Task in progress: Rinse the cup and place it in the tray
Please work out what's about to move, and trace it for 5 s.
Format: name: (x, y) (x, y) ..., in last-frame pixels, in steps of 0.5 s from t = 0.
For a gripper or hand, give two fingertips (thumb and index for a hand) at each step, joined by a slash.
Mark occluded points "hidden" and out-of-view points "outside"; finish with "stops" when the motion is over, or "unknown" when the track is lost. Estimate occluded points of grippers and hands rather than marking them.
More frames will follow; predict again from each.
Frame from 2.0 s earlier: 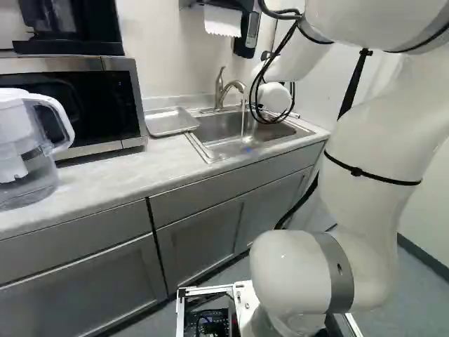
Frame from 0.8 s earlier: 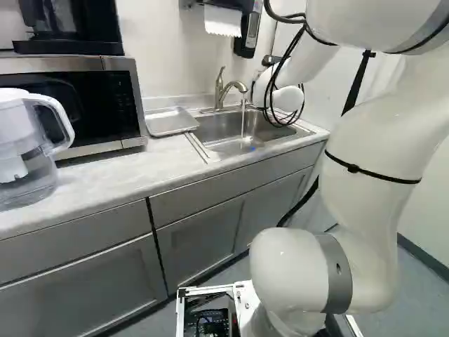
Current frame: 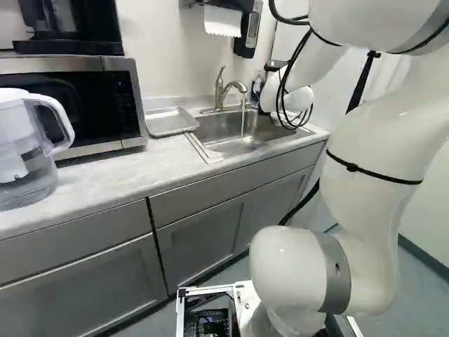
dark blue cup: (266, 100) (268, 101) (270, 101) (270, 99) (270, 100) (267, 107) (261, 109) (255, 110) (250, 109) (246, 109) (246, 109)
black robot gripper: (258, 96)/(274, 96) (261, 97)/(277, 97) (262, 97)/(278, 97) (261, 97)/(278, 96) (262, 98)/(279, 97) (259, 104)/(276, 103) (253, 106)/(269, 105) (247, 107)/(264, 106) (241, 107)/(258, 106) (238, 106)/(255, 105) (237, 106)/(254, 105)

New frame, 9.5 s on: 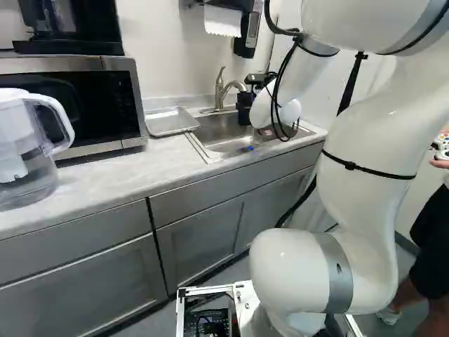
dark blue cup: (246, 109) (246, 109) (246, 109) (245, 109) (242, 111) (235, 115) (226, 117) (216, 114) (212, 106) (209, 102) (207, 101)
black robot gripper: (237, 106)/(254, 105) (237, 106)/(254, 105) (237, 106)/(254, 105) (237, 106)/(254, 105) (234, 108)/(251, 107) (227, 113)/(244, 111) (217, 114)/(234, 112) (208, 111)/(224, 109) (204, 104)/(221, 102) (200, 100)/(217, 97) (199, 97)/(216, 99)
human hand: (444, 131)/(434, 143) (444, 138)/(436, 147) (444, 144)/(439, 152) (445, 146)/(440, 153) (444, 146)/(439, 152) (442, 146)/(437, 152) (443, 150)/(438, 154) outside outside outside outside

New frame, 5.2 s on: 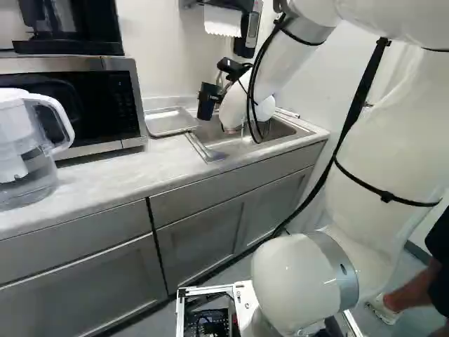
black robot gripper: (200, 95)/(216, 100) (201, 94)/(215, 101) (202, 92)/(214, 103) (204, 90)/(212, 104) (205, 89)/(210, 105) (208, 88)/(206, 105) (210, 88)/(203, 105) (211, 88)/(201, 103) (211, 88)/(201, 103) (210, 87)/(203, 104) (208, 87)/(206, 105)

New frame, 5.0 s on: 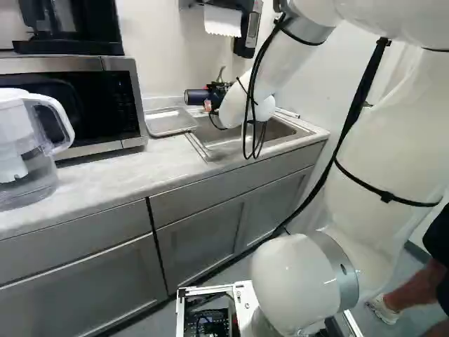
dark blue cup: (203, 97) (205, 98) (207, 98) (208, 98) (210, 98) (211, 99) (212, 99) (213, 99) (205, 98) (194, 96) (182, 100)
black robot gripper: (208, 87)/(206, 105) (206, 88)/(210, 103) (206, 88)/(214, 102) (205, 89)/(217, 100) (205, 90)/(218, 99) (204, 92)/(220, 98) (204, 94)/(221, 96) (204, 95)/(222, 94) (195, 95)/(213, 93) (184, 94)/(202, 91) (173, 98)/(191, 95)

